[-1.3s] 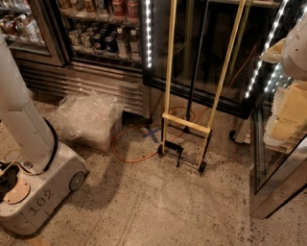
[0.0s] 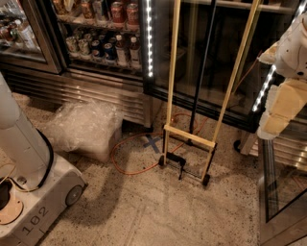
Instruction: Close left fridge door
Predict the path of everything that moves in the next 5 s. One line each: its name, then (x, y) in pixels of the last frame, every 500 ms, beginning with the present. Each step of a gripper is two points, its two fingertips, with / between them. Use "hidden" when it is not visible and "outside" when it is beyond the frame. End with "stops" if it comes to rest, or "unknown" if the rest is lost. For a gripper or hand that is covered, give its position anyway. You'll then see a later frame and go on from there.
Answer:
steel-framed glass fridge door: (290, 149) (290, 149) (290, 149) (279, 122) (257, 79) (258, 94) (252, 96) (241, 92) (229, 88) (218, 84) (214, 86)
robot gripper with yellow fingers: (259, 58)/(262, 136) (259, 62)/(259, 132) (259, 65)/(255, 128) (250, 68)/(247, 129) (247, 69)/(245, 130) stops

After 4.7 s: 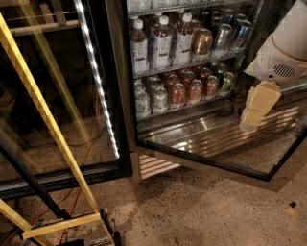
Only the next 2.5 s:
steel-framed glass fridge door: (217, 84) (212, 85) (206, 83) (197, 88) (189, 93) (183, 96)
robot gripper with yellow fingers: (245, 71)/(244, 130) (245, 70)/(244, 130) (247, 71)/(246, 130) (250, 72)/(247, 131) (253, 72)/(249, 131) (255, 73)/(250, 131)

